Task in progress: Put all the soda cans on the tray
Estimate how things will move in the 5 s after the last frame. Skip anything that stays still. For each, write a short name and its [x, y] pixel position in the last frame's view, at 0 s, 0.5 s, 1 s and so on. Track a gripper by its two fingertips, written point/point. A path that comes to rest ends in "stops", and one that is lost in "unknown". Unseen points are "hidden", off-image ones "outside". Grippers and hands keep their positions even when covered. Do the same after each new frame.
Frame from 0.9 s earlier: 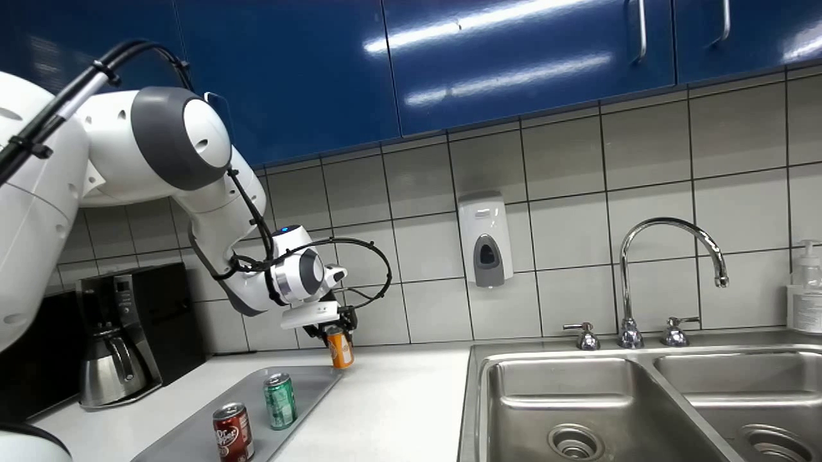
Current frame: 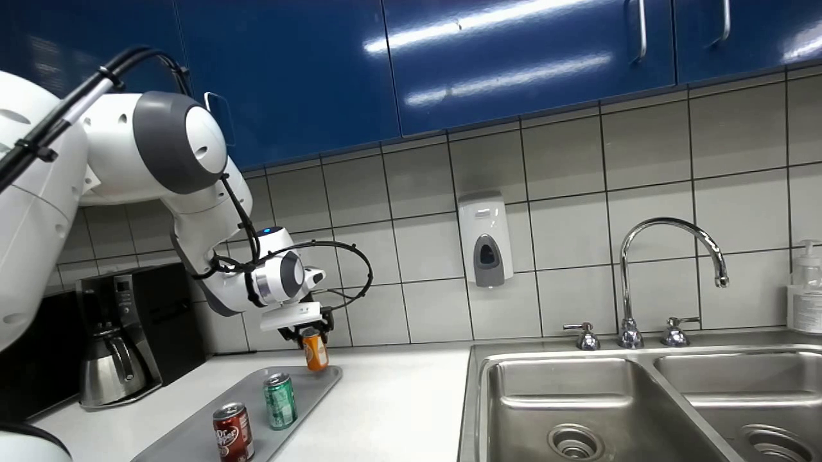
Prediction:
orange soda can: [315, 349] [310, 355] [308, 360] stops
gripper: [326, 341]/[305, 347] [321, 346]/[300, 352] [320, 350]/[298, 357] [319, 353]/[298, 360] [323, 349]/[292, 360] [323, 342]/[292, 353] [320, 332]/[288, 343] [311, 327]/[277, 338] [292, 326]/[256, 338] [269, 328]/[230, 339] [243, 323]/[202, 336]

